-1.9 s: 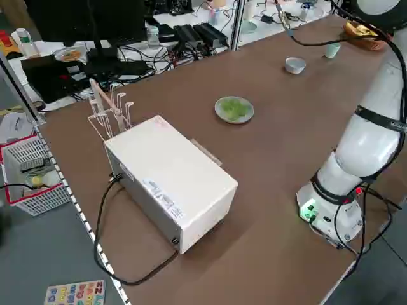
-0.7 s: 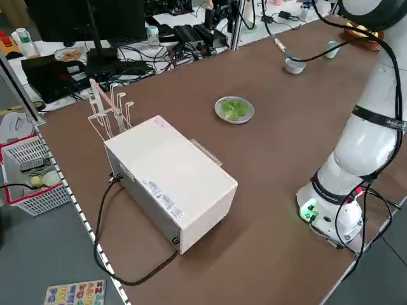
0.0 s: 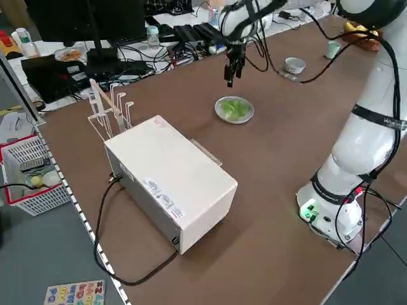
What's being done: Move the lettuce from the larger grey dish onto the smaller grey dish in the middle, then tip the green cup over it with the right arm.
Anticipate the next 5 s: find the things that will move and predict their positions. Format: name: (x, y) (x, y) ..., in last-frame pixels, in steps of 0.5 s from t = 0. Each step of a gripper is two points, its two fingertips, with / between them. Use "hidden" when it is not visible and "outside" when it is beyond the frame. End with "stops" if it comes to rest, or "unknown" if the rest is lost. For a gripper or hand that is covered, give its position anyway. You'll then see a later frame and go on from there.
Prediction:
green lettuce leaf: (233, 109) (234, 110) (234, 109) (233, 109) (245, 88) (266, 60) (287, 58) (302, 58) (298, 61) (296, 63) (294, 62)
left gripper: (229, 87)/(238, 78) (231, 108)/(234, 101) (231, 110)/(232, 105) (230, 108)/(232, 104) (243, 86)/(244, 83) (264, 59)/(266, 56) (285, 58)/(287, 55) (301, 57)/(304, 55) (298, 60)/(302, 58) (296, 61)/(302, 58) (294, 59)/(304, 54)
right gripper: outside outside outside (340, 47)/(331, 39) (339, 48)/(331, 41) (338, 50)/(330, 44) (337, 51)/(330, 45) (337, 51)/(330, 45) (337, 49)/(330, 43) (336, 45)/(329, 39) (334, 40)/(327, 35)

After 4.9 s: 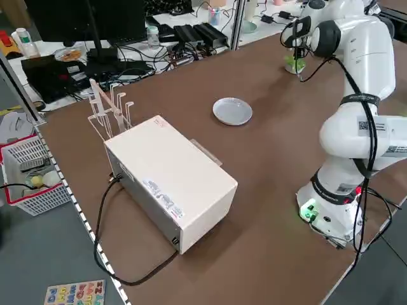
green cup: hidden hidden hidden (317, 36) (313, 39) (308, 42) (310, 42) (311, 44) (311, 46) (311, 48) (311, 50)
left gripper: (295, 61)/(305, 56) (291, 53)/(299, 47) (287, 44)/(294, 38) (274, 37)/(282, 31) (250, 32)/(261, 25) (225, 27)/(240, 20) (210, 27)/(229, 21) (200, 29)/(223, 24) (198, 35)/(222, 29) (198, 42)/(223, 37) (199, 47)/(223, 42)
right gripper: (335, 41)/(328, 35) (330, 39)/(323, 33) (326, 38)/(319, 32) (321, 39)/(315, 32) (317, 42)/(311, 35) (314, 44)/(307, 38) (314, 45)/(309, 39) (314, 47)/(310, 39) (314, 49)/(311, 41) (313, 50)/(312, 43) (313, 51)/(313, 44)

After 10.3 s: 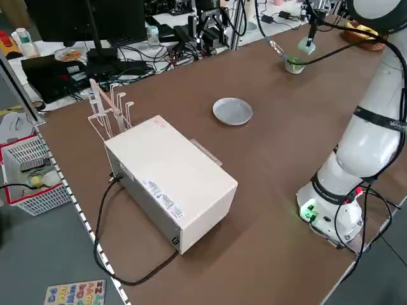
green cup: (307, 46) (318, 44) (329, 42) (340, 40) (339, 44) (339, 47) stops
left gripper: (200, 50)/(223, 44) (200, 39)/(223, 34) (201, 28)/(223, 23) (202, 18)/(224, 12) (203, 15)/(225, 10) (204, 13)/(226, 7) (203, 11)/(225, 5) (199, 9)/(221, 3) outside outside outside
right gripper: (308, 46)/(309, 40) (320, 45)/(318, 39) (333, 44)/(328, 37) (345, 43)/(337, 36) (345, 47)/(336, 39) (344, 51)/(335, 43) (345, 51)/(335, 43) (348, 47)/(335, 38) (348, 38)/(333, 30) (346, 28)/(331, 21) (344, 18)/(330, 13)

